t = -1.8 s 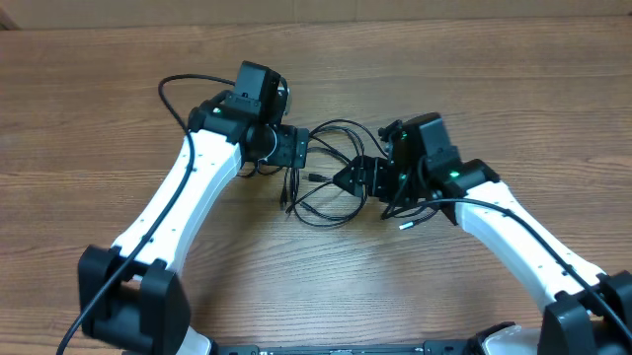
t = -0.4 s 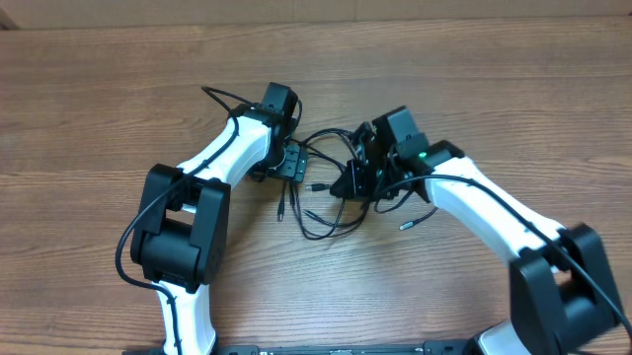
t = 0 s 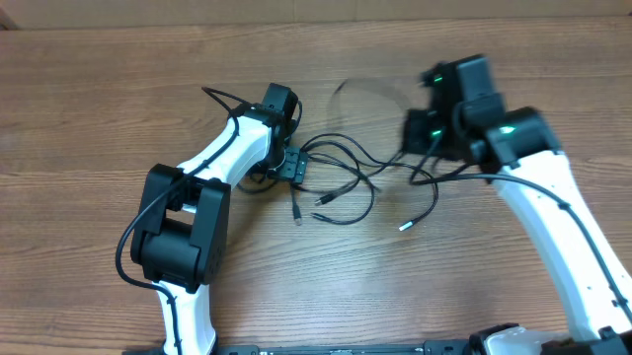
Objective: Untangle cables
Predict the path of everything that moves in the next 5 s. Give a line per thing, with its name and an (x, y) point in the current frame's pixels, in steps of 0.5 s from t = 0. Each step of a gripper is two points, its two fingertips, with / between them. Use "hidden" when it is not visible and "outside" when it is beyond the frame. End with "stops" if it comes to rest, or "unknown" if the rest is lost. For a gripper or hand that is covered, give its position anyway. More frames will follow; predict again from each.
black USB cable: (354, 148) (420, 173) (439, 177) (410, 198) (390, 212) (391, 207) (394, 202) (404, 204) (413, 170) (399, 152) (395, 150)
black USB cable: (321, 181) (324, 187) (291, 172) (293, 172) (294, 172) (294, 172) (294, 172) (294, 172) (317, 170) stops
black cable with silver plugs: (343, 179) (334, 181) (291, 169) (293, 169) (294, 170) (294, 170) (294, 170) (294, 170) (311, 166) (317, 166) (317, 166)
robot's left gripper: (260, 171)/(296, 177) (255, 179)/(288, 185) (224, 183)/(256, 179) (245, 183)/(277, 180) stops
robot's right gripper: (405, 134)/(405, 134) (576, 126)/(576, 126) outside (518, 120)/(558, 154) (437, 156)/(476, 184) (424, 178)/(452, 214) (450, 189)/(455, 201) (459, 192)/(459, 192) (524, 134)/(524, 134) outside (484, 99)/(509, 118)

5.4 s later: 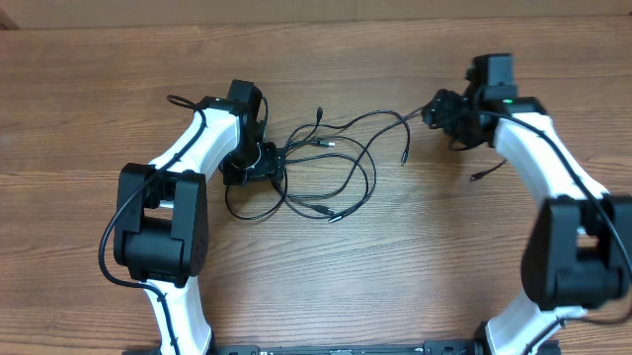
black USB cable: (395, 150) (395, 150) (397, 158) (430, 113) (427, 118) (438, 117) (452, 110) (455, 115) (470, 139) (497, 171) (490, 161)
black USB cable: (322, 170) (322, 170) (322, 170) (326, 173) (330, 177) (347, 176) (359, 172) (358, 170) (352, 167) (348, 171) (348, 172)
black cable with silver plugs: (317, 166) (317, 166) (317, 166) (320, 165) (322, 166) (343, 169) (359, 168) (348, 160) (301, 136) (301, 139) (322, 145)
robot's left gripper: (248, 183)/(281, 179) (248, 183)/(281, 179) (248, 183)/(281, 179) (250, 183)/(282, 179) (253, 177)/(290, 173) (229, 163)/(273, 155) (279, 187)/(315, 179) (284, 200)/(284, 200) (183, 150)/(183, 150) (206, 147)/(206, 147) (262, 155)/(262, 155)
robot's right gripper: (424, 112)/(450, 126) (424, 97)/(436, 108) (438, 117)/(438, 117) (566, 57)/(566, 57) (558, 60)/(558, 60) (608, 21)/(608, 21) (614, 8)/(614, 8) outside outside outside (593, 105)/(606, 116)

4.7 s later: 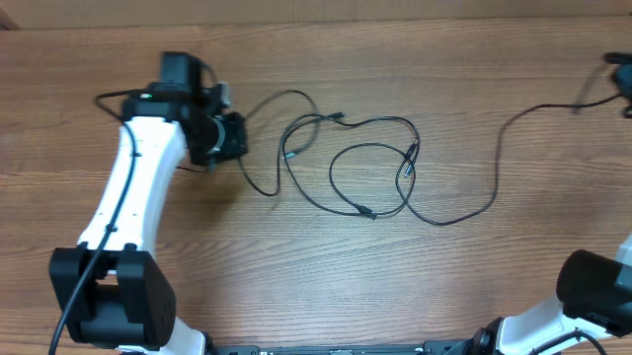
black USB cable: (494, 158) (487, 165) (485, 166) (484, 166) (484, 166) (491, 161) (495, 141) (492, 142) (497, 154) (505, 166) (513, 177)
black USB cable: (348, 172) (348, 172) (348, 172) (348, 172) (348, 172) (348, 172) (375, 168) (388, 169) stops
black cable with silver plugs: (316, 140) (326, 150) (327, 153) (323, 156) stops
robot's left gripper: (247, 150)/(247, 150) (260, 155)/(260, 155) stops
robot's right gripper: (623, 90)/(623, 90) (555, 116)/(592, 145) (490, 169)/(524, 195) (438, 192)/(468, 227) (433, 214)/(435, 218) (457, 209)/(457, 209) (528, 119)/(528, 119) (490, 151)/(491, 151) (546, 133)/(548, 134) (500, 164)/(534, 182) (529, 207)/(556, 236)

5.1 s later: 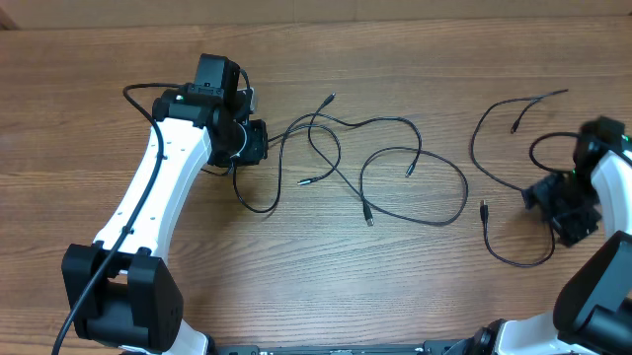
black USB cable: (513, 177) (525, 184) (531, 169) (545, 148) (569, 134) (579, 147) stops
black USB cable: (390, 171) (390, 171) (390, 171) (390, 171) (390, 171) (390, 171) (390, 171) (390, 171) (390, 171) (385, 170) (430, 146)
robot's left gripper: (258, 155)/(261, 155) (258, 155)/(261, 155) (258, 156)/(261, 155) (257, 156)/(261, 156) (257, 156)/(261, 156) (250, 157)/(267, 155) (245, 158)/(268, 155) (245, 180)/(270, 177) (246, 193)/(270, 190) stops
robot's right gripper: (532, 212)/(559, 242) (534, 235)/(555, 266) (541, 239)/(541, 239) (578, 185)/(578, 185) (624, 113)/(627, 118) (552, 108)/(580, 143) (450, 152)/(494, 171) (444, 181)/(485, 203) (443, 199)/(466, 212) (446, 207)/(446, 207) (543, 105)/(543, 105)

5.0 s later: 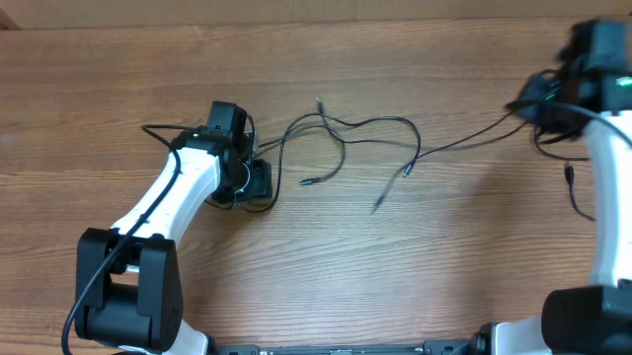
black USB cable: (430, 146) (469, 134) (509, 123) (542, 116) (545, 129) (548, 142) (544, 159) (551, 176) stops
black cable with silver plugs: (322, 156) (345, 162) (368, 168) (383, 171) (361, 160) (339, 150) (356, 156) (359, 158) stops
robot's left gripper: (245, 195)/(270, 191) (245, 195)/(270, 191) (268, 190)/(300, 183) (308, 206)/(340, 205) (320, 212)/(320, 212) (251, 163)/(252, 163) (290, 181)/(291, 180) stops
robot's right gripper: (543, 105)/(543, 105) outside outside outside outside outside outside (563, 91)/(606, 130) (497, 145)/(541, 172) (479, 188)/(523, 204) (482, 190)/(527, 200)

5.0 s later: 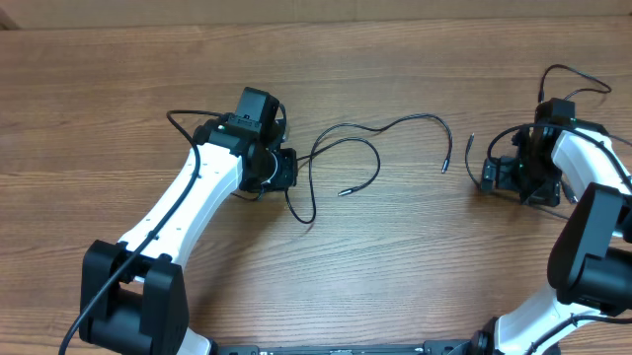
black USB cable: (553, 179) (553, 179) (553, 179) (568, 179) (580, 177) stops
black cable with silver plugs: (359, 161) (359, 161) (359, 161) (359, 161) (359, 161) (370, 155) (387, 145) (381, 148) (381, 148) (384, 148) (395, 147)
robot's left gripper: (287, 182)/(290, 182) (287, 181)/(291, 181) (287, 182)/(291, 181) (287, 182)/(291, 182) (286, 184)/(290, 183) (294, 175)/(294, 175) (332, 148)/(348, 149) (256, 181)/(283, 176) (207, 183)/(241, 169) stops
robot's right gripper: (482, 190)/(527, 200) (482, 197)/(527, 196) (484, 200)/(518, 199) (504, 187)/(504, 187) (546, 114)/(546, 114) (524, 95)/(551, 132) (411, 122)/(449, 137) (361, 145)/(402, 152) (305, 162)/(348, 158) (293, 187)/(309, 183) (361, 158)/(361, 158)

